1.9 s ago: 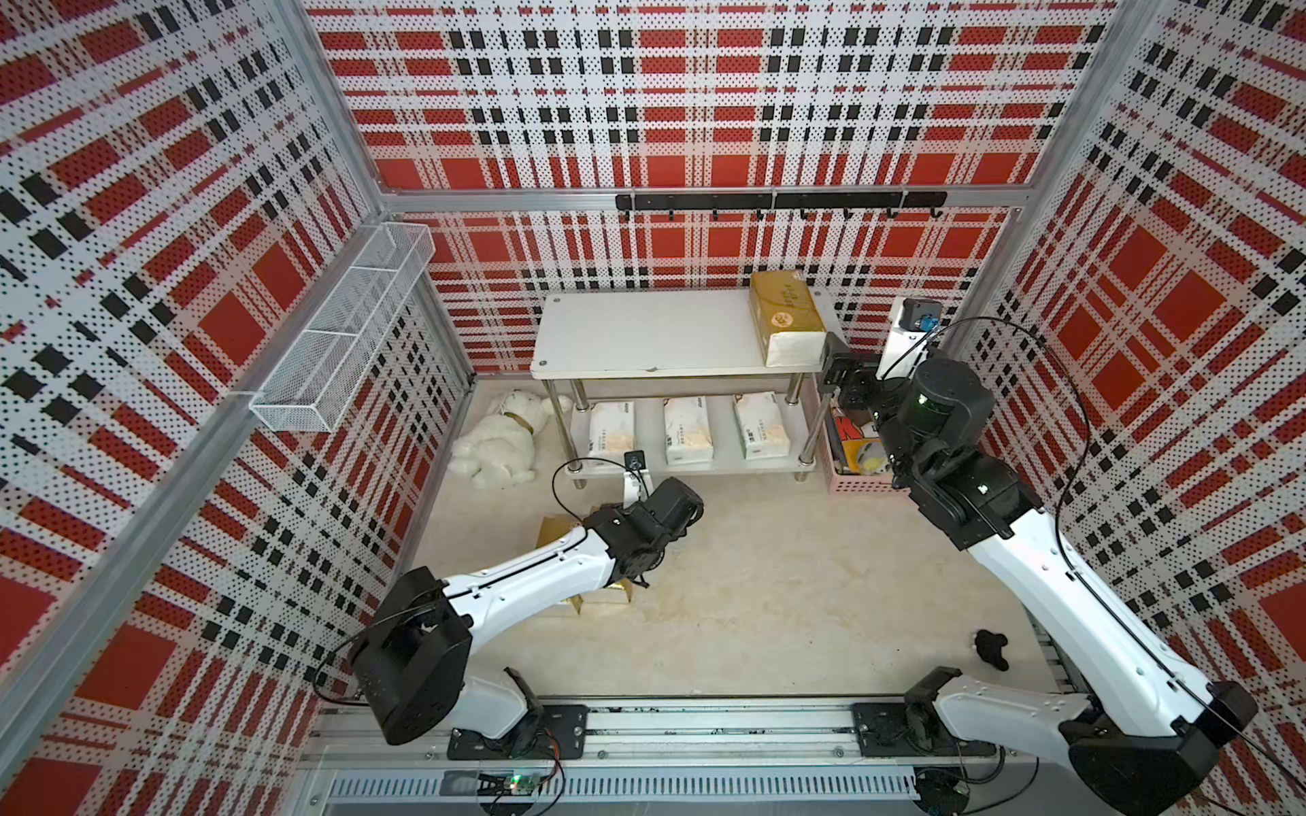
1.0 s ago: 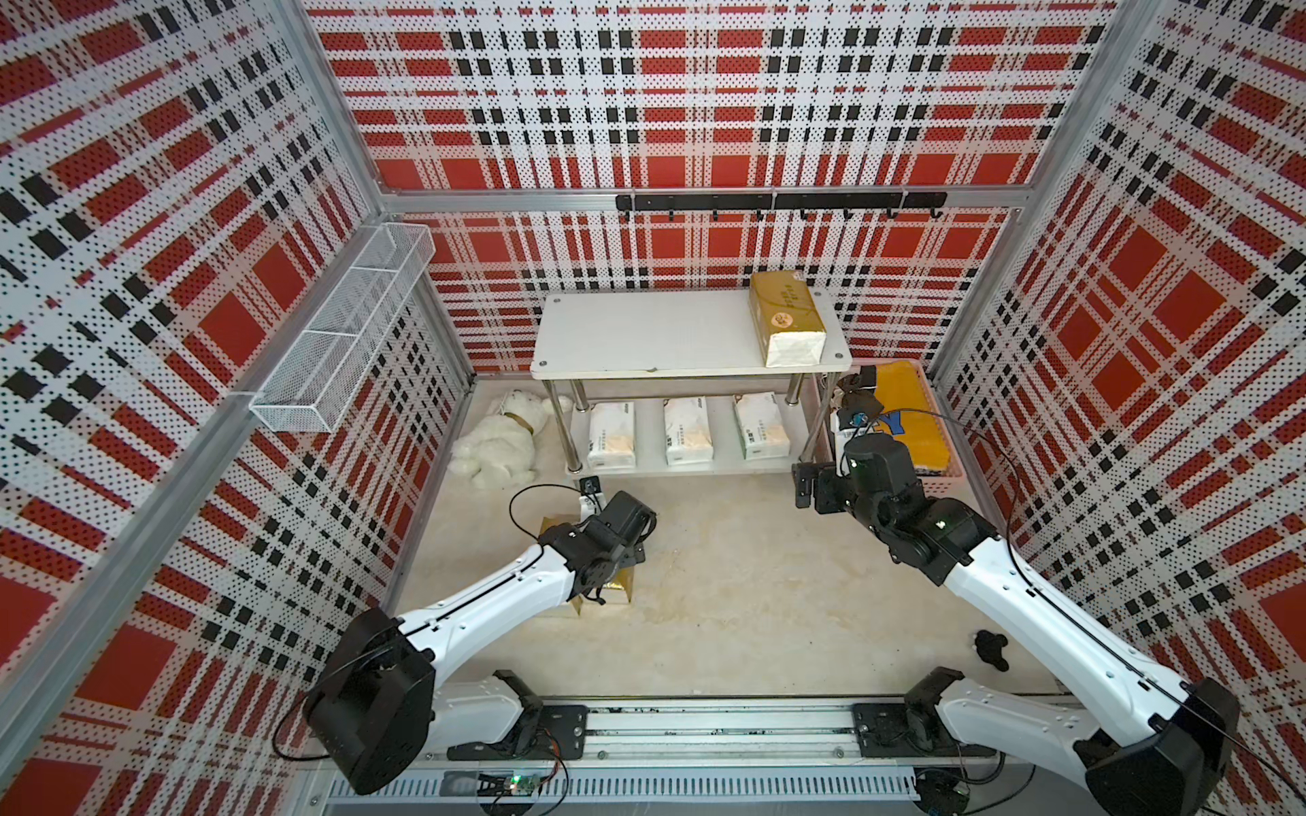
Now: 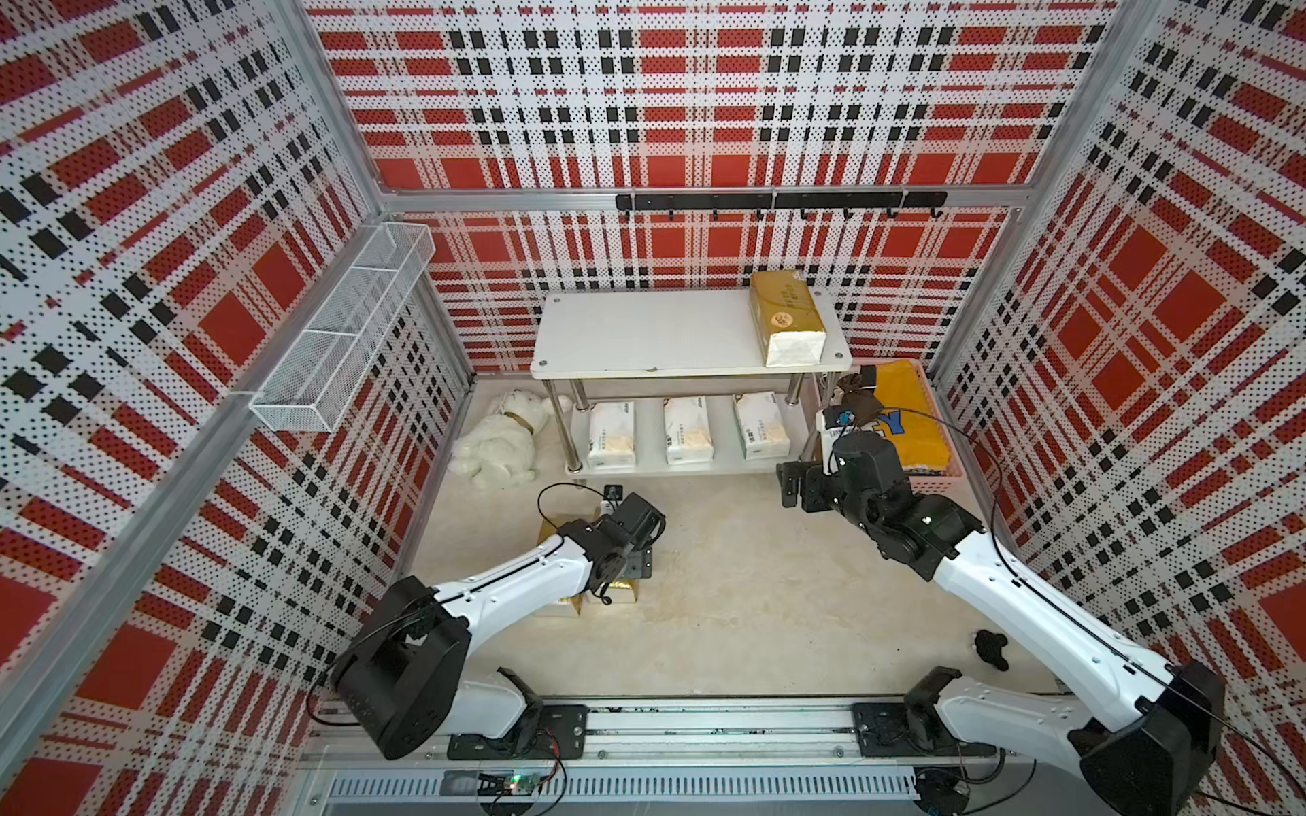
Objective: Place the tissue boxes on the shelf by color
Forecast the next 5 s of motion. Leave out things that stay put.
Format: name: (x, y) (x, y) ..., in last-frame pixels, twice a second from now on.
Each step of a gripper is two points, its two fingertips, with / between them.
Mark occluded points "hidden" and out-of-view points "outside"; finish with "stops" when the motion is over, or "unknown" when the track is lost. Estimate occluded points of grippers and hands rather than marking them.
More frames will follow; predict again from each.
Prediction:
gold tissue pack: (614, 559) (629, 559) (633, 558) (634, 557) (633, 557) (633, 557) (633, 557) (633, 557) (647, 559) (669, 566) (686, 541)
robot's left gripper: (591, 557)/(639, 557) (602, 570)/(654, 567) (610, 588)/(663, 581) (612, 602)/(665, 590) (607, 602)/(659, 589) (605, 601)/(657, 589) (605, 600)/(658, 594) (610, 597)/(653, 592) (621, 599)/(662, 596) (646, 608)/(688, 607) (662, 590)/(709, 588)
robot's right gripper: (777, 470)/(830, 465) (771, 471)/(822, 465) (762, 477)/(813, 470) stops

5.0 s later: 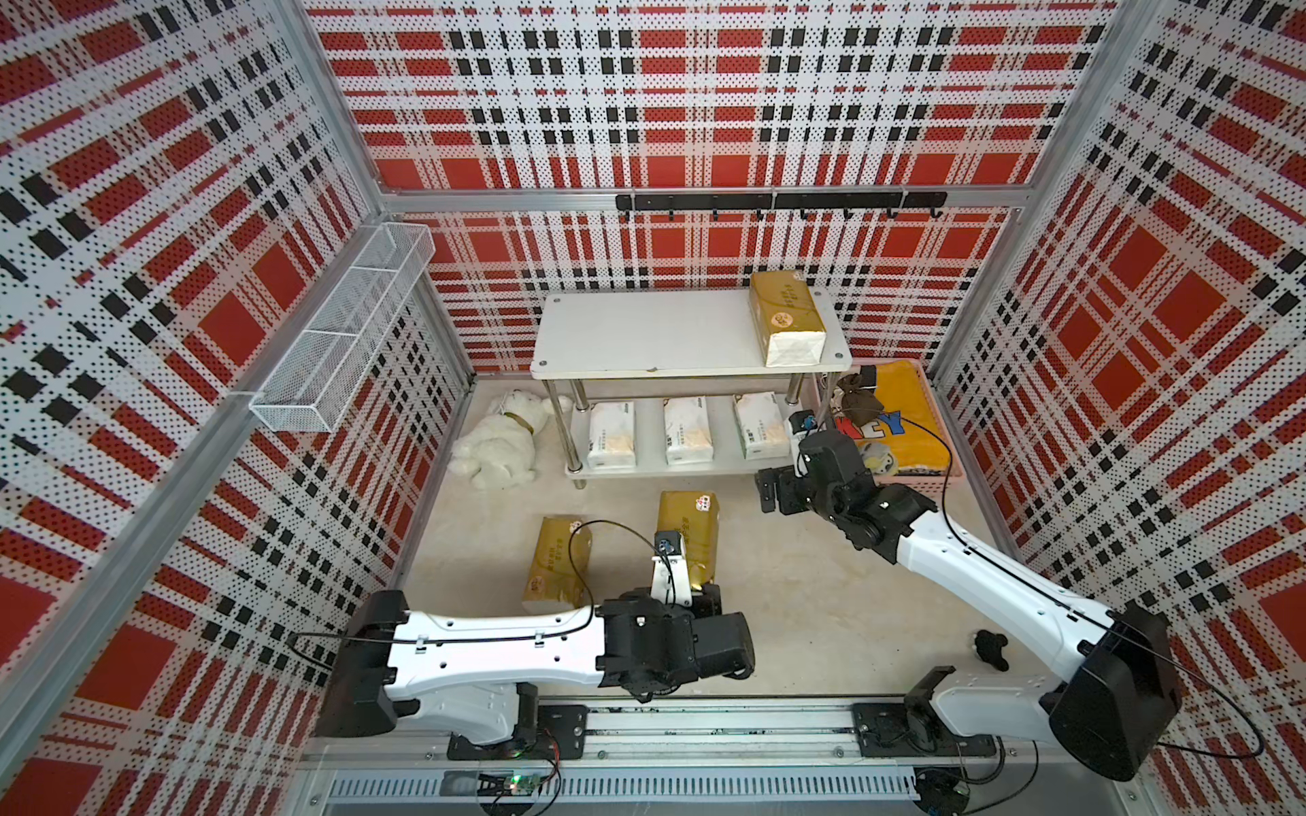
gold tissue pack: (688, 545) (667, 488) (673, 410) (662, 373) (677, 342) (685, 317) stops
robot's left gripper: (663, 591)/(709, 590) (645, 540)/(695, 535) (646, 465)/(698, 464) (637, 423)/(687, 424) (653, 389)/(701, 389) (660, 366)/(706, 362) (664, 356)/(715, 350) stops
robot's right gripper: (756, 479)/(806, 470) (766, 511)/(816, 501) (764, 509)/(814, 500) (758, 509)/(807, 500) (750, 512)/(798, 503) (743, 517)/(791, 507) (739, 523)/(786, 512) stops

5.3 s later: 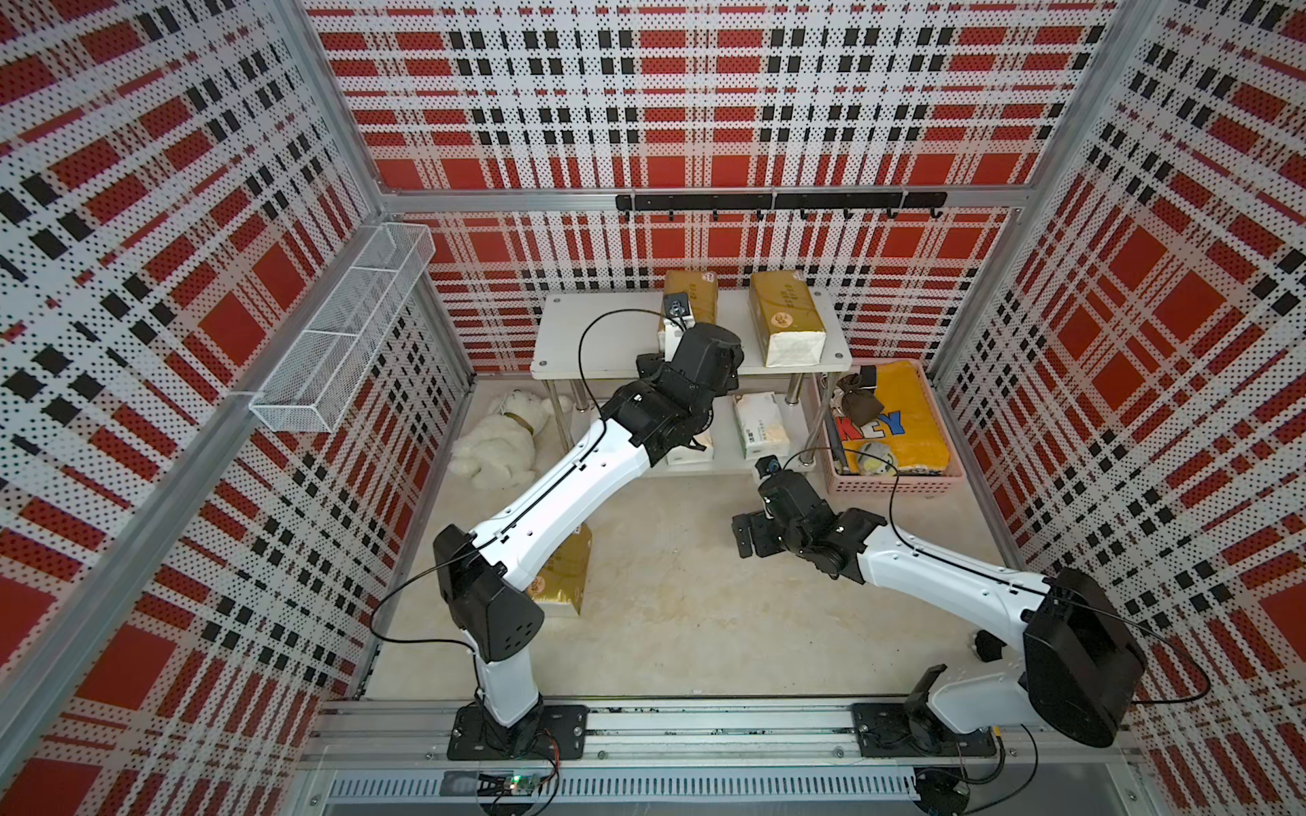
gold tissue pack: (557, 565) (557, 565) (557, 565) (557, 565) (557, 565) (557, 565) (557, 565) (557, 565) (557, 565) (578, 565) (598, 569)
robot's left gripper: (661, 358)/(718, 350) (662, 357)/(723, 349) (658, 363)/(719, 355) (663, 374)/(725, 369) (664, 393)/(727, 390) (646, 457)/(708, 459) (591, 542)/(648, 535) (543, 538)/(595, 520) (520, 561)/(567, 533) (554, 569)/(602, 546) (576, 576)/(627, 561)

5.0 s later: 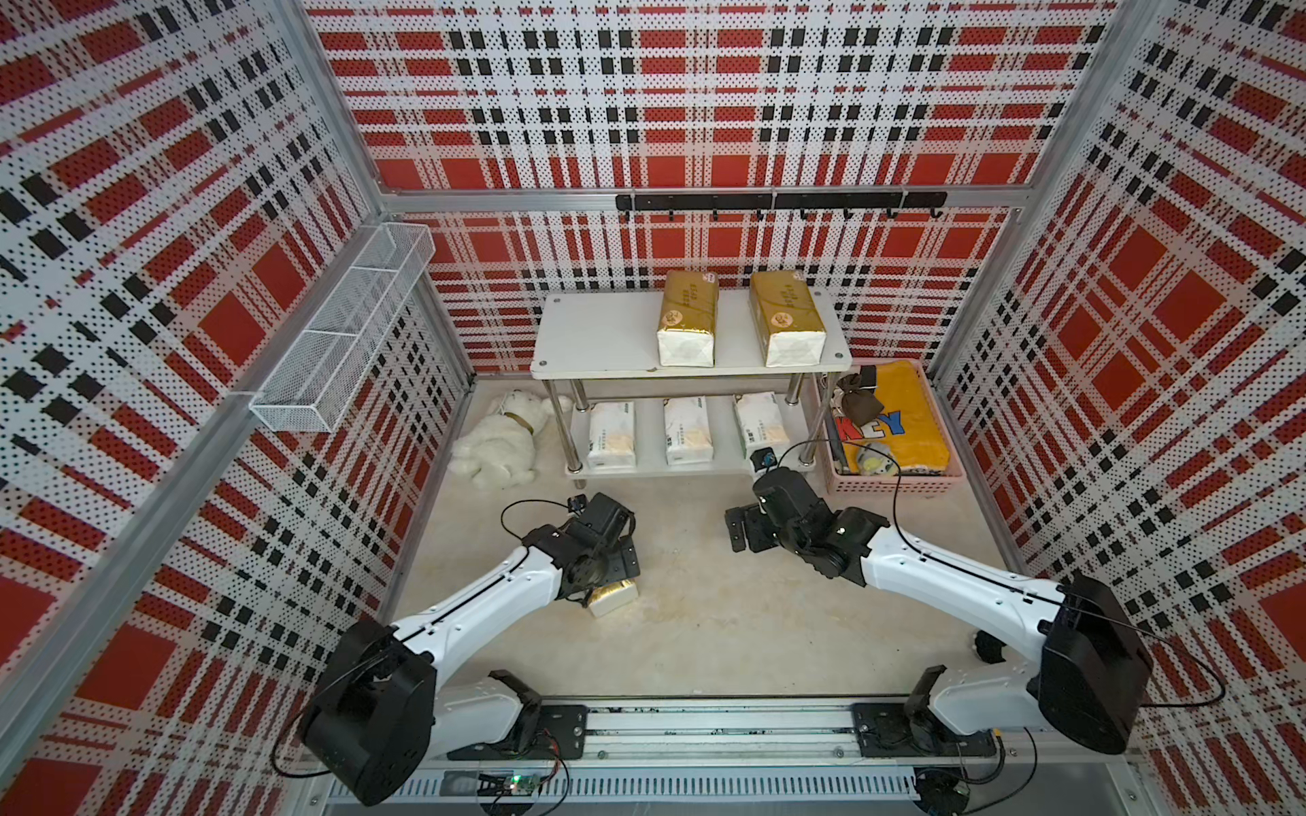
gold tissue pack: (598, 569) (610, 574) (617, 575) (620, 573) (618, 573) (618, 573) (618, 573) (618, 573) (621, 571) (623, 568) (631, 565)
robot's left gripper: (576, 576)/(627, 561) (592, 589)/(645, 577) (598, 606)/(652, 594) (598, 619)/(652, 606) (591, 623)/(645, 609) (590, 620)/(644, 607) (590, 612)/(643, 599) (591, 604)/(644, 592) (596, 605)/(647, 598) stops

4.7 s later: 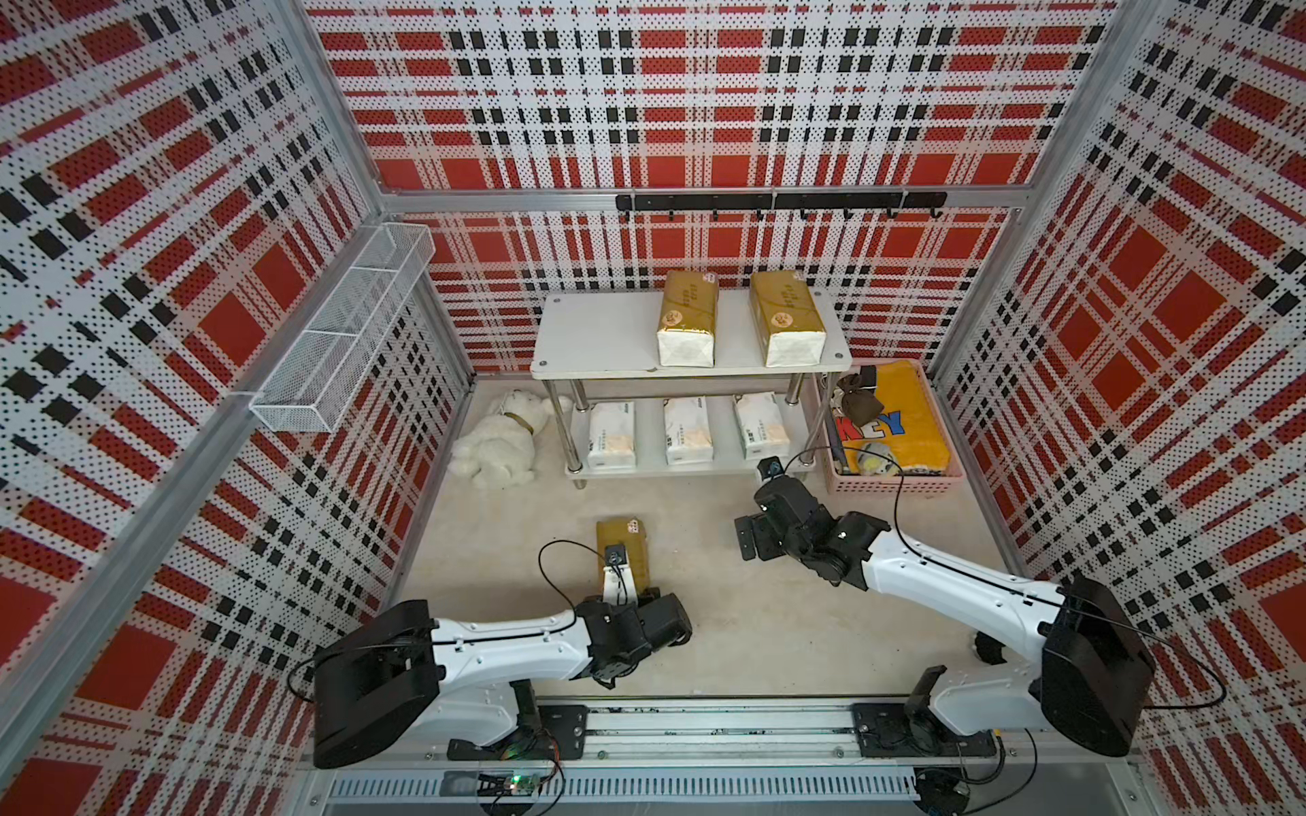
gold tissue pack: (624, 567) (636, 564) (648, 557) (649, 526) (618, 469) (580, 411) (566, 361) (580, 328) (583, 311) stops
robot's left gripper: (605, 599)/(647, 593) (604, 606)/(645, 602) (629, 591)/(670, 588) (630, 564)/(675, 560) (610, 520)/(661, 516) (552, 456)/(605, 449) (551, 410)/(602, 410) (558, 370)/(605, 370) (560, 348)/(605, 346) (565, 339)/(609, 338) (566, 339)/(615, 337)

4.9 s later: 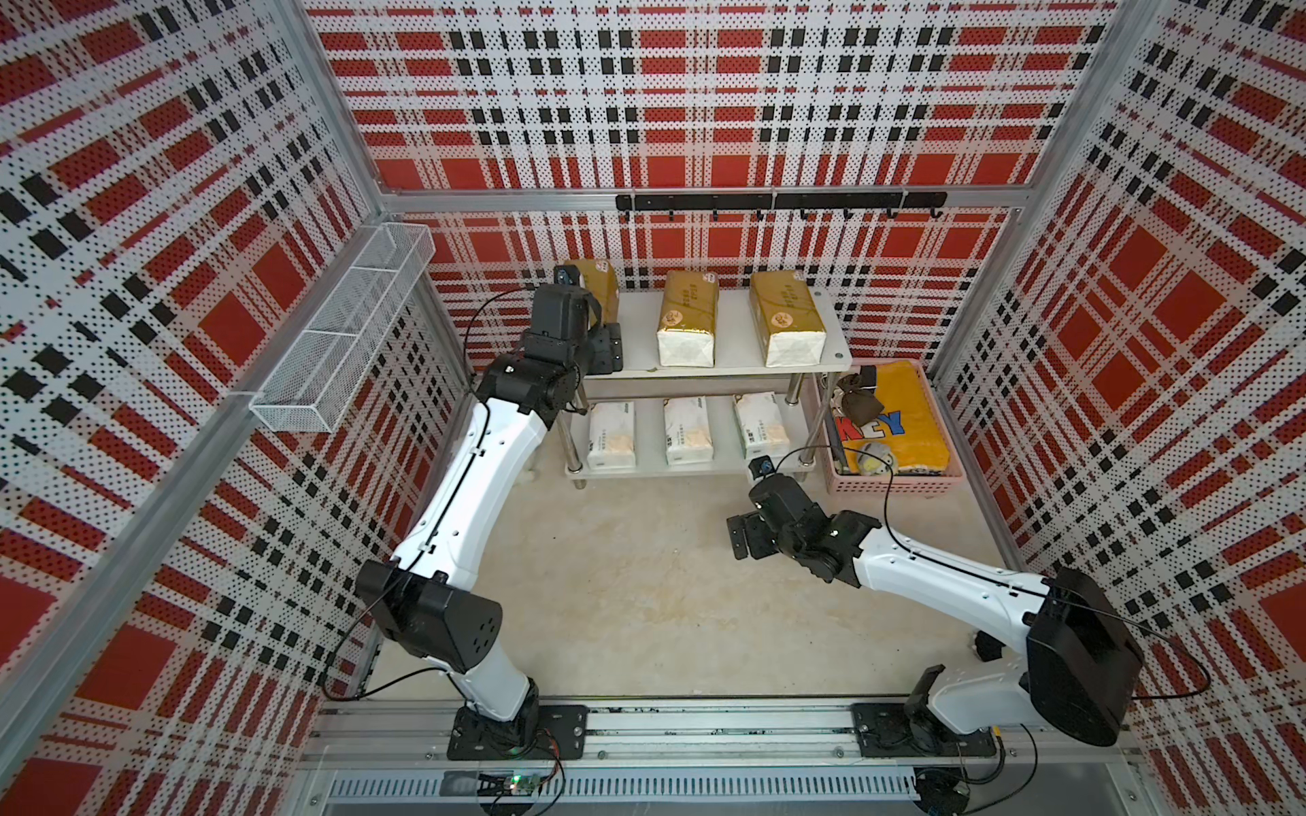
robot's left gripper: (566, 339)/(615, 337) (565, 342)/(617, 339) (564, 345)/(615, 341) (561, 347)/(618, 343) (557, 348)/(616, 343) (557, 355)/(616, 351) (558, 360)/(617, 355) (557, 366)/(617, 360) (564, 386)/(625, 381) (597, 483)/(653, 485) (602, 523)/(655, 522)
robot's right gripper: (729, 528)/(778, 514) (728, 530)/(776, 516) (728, 531)/(776, 517) (728, 531)/(776, 517) (728, 531)/(776, 517) (727, 531)/(775, 517) (726, 533)/(774, 519) (725, 534)/(772, 519) (724, 536)/(772, 520) (728, 530)/(777, 516) (762, 507)/(813, 500)

